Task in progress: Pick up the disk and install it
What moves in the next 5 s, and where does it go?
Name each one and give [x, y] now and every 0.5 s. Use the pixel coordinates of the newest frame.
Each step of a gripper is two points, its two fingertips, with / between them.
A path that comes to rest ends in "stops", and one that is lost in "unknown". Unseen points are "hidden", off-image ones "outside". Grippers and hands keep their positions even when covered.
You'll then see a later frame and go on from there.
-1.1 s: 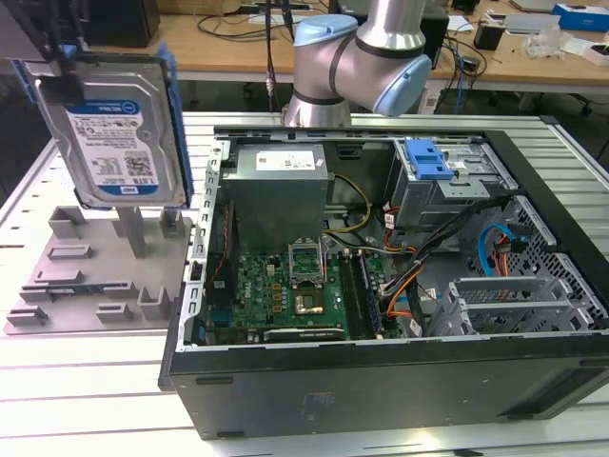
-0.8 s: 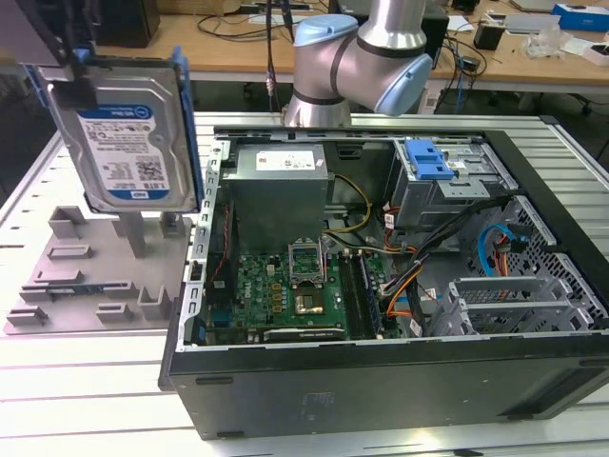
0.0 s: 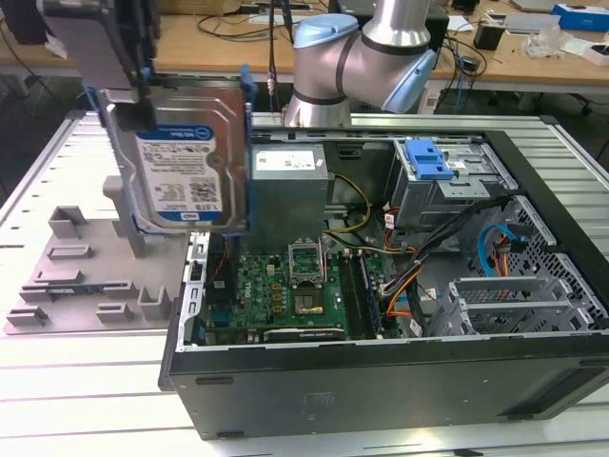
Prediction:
hard disk in blue caddy: [178, 155] [220, 165] [261, 174] [303, 184] [344, 192] [383, 197] [421, 202] [428, 203] stops
gripper: [132, 112]/[124, 130] [186, 124]/[182, 143] [221, 130]/[219, 150] [253, 136]/[253, 157] [300, 145]/[304, 166] [341, 151]/[347, 174] [389, 158]/[399, 181] [395, 158]/[405, 181] stops

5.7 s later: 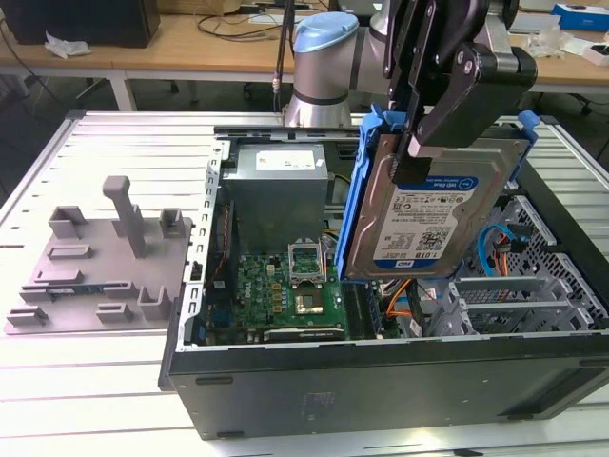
hard disk in blue caddy: [428, 203] [430, 199] [433, 196] [435, 195] [436, 197] [436, 197] [437, 197] [443, 198] [460, 198] [479, 198] [501, 198]
gripper: [396, 158]/[406, 181] [394, 154]/[404, 177] [397, 151]/[406, 175] [400, 151]/[410, 175] [401, 153]/[411, 177] [401, 153]/[411, 177] [401, 153]/[411, 177] [407, 153]/[417, 177] [425, 154]/[436, 178] [442, 154]/[454, 178] [467, 154]/[480, 178]

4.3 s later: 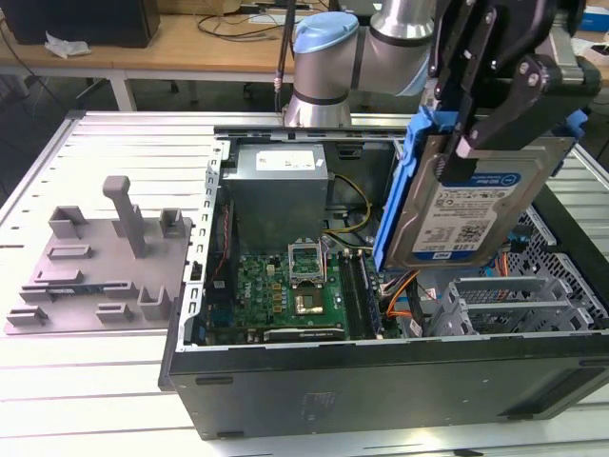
hard disk in blue caddy: [470, 198] [492, 198] [514, 199] [537, 199] [552, 199] [556, 199] [561, 199] [565, 199] [563, 202] stops
gripper: [435, 154]/[447, 178] [452, 154]/[465, 178] [490, 155]/[505, 179] [519, 155]/[535, 178] [538, 154]/[556, 178] [547, 154]/[566, 178] [551, 155]/[569, 178] [550, 154]/[569, 178] [549, 157]/[567, 180] [548, 159]/[566, 182] [548, 162]/[566, 185]

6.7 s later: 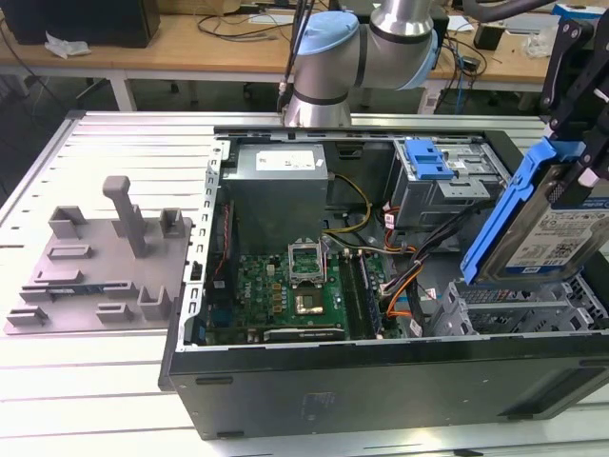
hard disk in blue caddy: [557, 218] [555, 222] [555, 225] [552, 229] [550, 233] [547, 237] [545, 241] [542, 245] [540, 249] [537, 254] [534, 259]
gripper: [543, 175]/[561, 199] [543, 178]/[560, 202] [542, 182]/[560, 205] [542, 185]/[559, 209] [539, 190]/[556, 214] [538, 193]/[555, 217] [536, 197]/[552, 221] [534, 201]/[550, 225] [530, 208]/[545, 232] [527, 213]/[542, 237] [524, 218]/[539, 242]

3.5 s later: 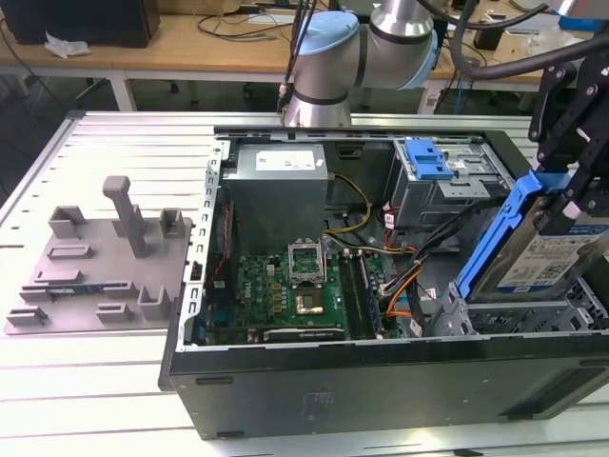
hard disk in blue caddy: [542, 245] [540, 249] [537, 254] [534, 259] [531, 264] [528, 271] [517, 287] [493, 318] [488, 324] stops
gripper: [534, 201]/[550, 225] [530, 208]/[545, 232] [527, 213]/[542, 237] [524, 218]/[539, 242] [522, 223]/[536, 247] [518, 229]/[533, 253] [515, 235]/[529, 258] [511, 236]/[528, 266] [508, 235]/[528, 271] stops

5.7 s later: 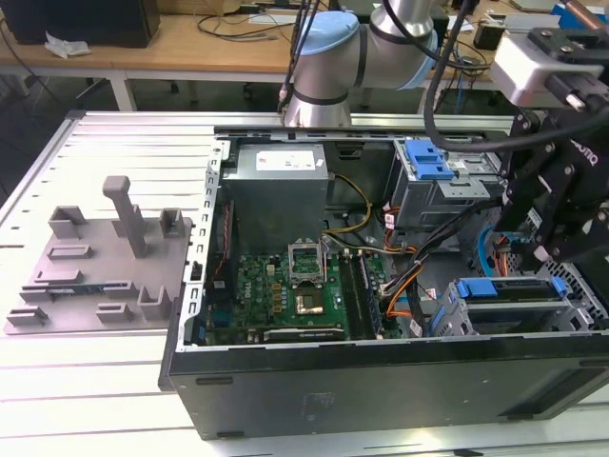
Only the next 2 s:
gripper: [507, 234]/[528, 269] [494, 210]/[512, 241] [481, 188]/[498, 215] [497, 183]/[515, 210] [516, 179]/[534, 205]

